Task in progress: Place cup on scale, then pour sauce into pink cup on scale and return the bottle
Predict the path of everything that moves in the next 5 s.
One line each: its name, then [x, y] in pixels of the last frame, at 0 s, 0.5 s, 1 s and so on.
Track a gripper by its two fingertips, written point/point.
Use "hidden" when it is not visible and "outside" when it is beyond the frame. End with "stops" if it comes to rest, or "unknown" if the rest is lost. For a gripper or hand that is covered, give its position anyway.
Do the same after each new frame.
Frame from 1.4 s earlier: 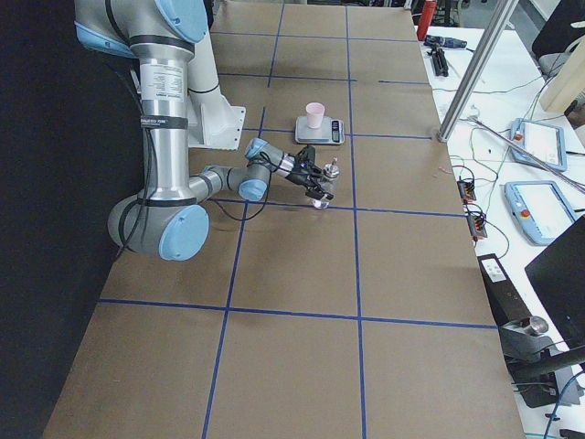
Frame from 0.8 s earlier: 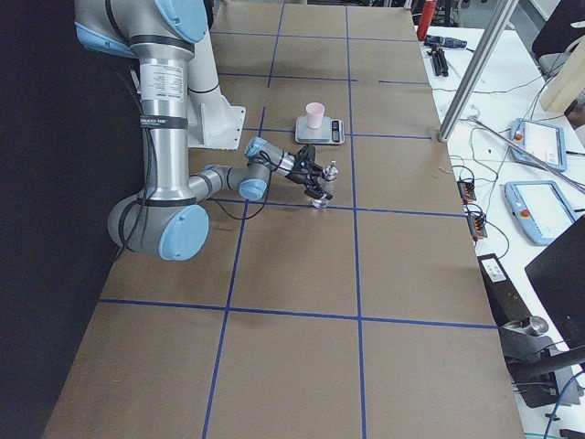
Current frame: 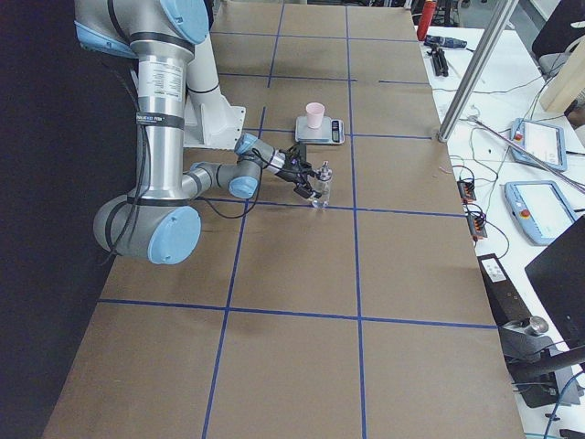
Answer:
robot's left gripper: [348, 5]/[342, 12] [348, 5]/[342, 12] [348, 5]/[342, 12] [348, 5]/[342, 12] [348, 4]/[342, 11] [345, 4]/[339, 11] [342, 1]/[336, 8] [340, 1]/[335, 9] [336, 2]/[331, 10] stops
robot's right gripper: [318, 179]/[319, 197] [300, 176]/[300, 193] [284, 156]/[283, 169] [302, 141]/[304, 152] [340, 159]/[349, 176] [344, 196]/[353, 221] [341, 228]/[349, 254] [338, 269]/[344, 300] [337, 282]/[340, 315] stops

